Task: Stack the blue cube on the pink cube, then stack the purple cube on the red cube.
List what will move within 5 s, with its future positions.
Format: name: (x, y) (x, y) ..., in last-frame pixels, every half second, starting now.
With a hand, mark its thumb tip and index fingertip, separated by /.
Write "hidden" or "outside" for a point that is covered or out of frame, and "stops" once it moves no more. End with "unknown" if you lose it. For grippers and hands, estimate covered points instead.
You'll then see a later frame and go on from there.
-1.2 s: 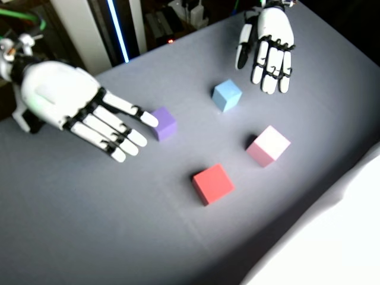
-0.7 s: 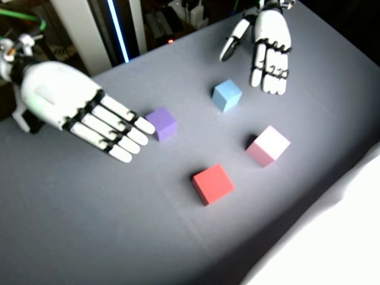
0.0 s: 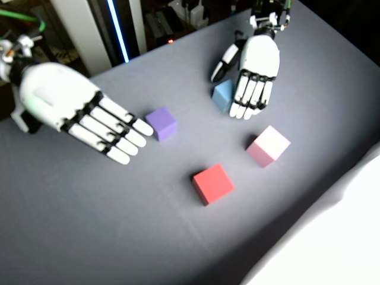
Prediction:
blue cube: (227, 96) (244, 101) (262, 107) (276, 114) (278, 127) (283, 135) stops
left hand: (110, 109)/(151, 132) (110, 110)/(150, 133) (110, 110)/(150, 134) (111, 110)/(150, 135) (111, 110)/(150, 135) (113, 109)/(150, 135) (125, 97)/(157, 122) (139, 107)/(174, 127) (150, 116)/(186, 130) (166, 125)/(199, 136) (194, 149)/(227, 162)
right hand: (213, 81)/(233, 115) (231, 88)/(251, 121) (250, 94)/(269, 127) (264, 103)/(284, 134) (265, 119)/(287, 147) (259, 121)/(302, 159) (246, 84)/(297, 112) (245, 62)/(288, 83) (246, 44)/(282, 61) (247, 44)/(285, 61) (248, 46)/(286, 63)

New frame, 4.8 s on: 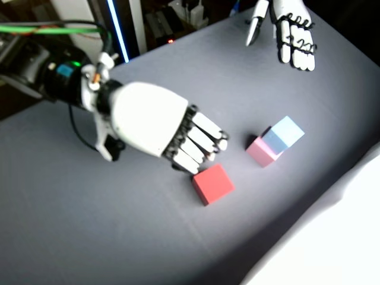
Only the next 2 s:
left hand: (188, 135)/(223, 147) (203, 169)/(233, 185) (206, 159)/(258, 189) (202, 124)/(254, 149) (166, 85)/(207, 102)
right hand: (248, 45)/(286, 62) (248, 48)/(287, 64) (249, 47)/(288, 62) (250, 44)/(292, 57) (255, 39)/(301, 49)

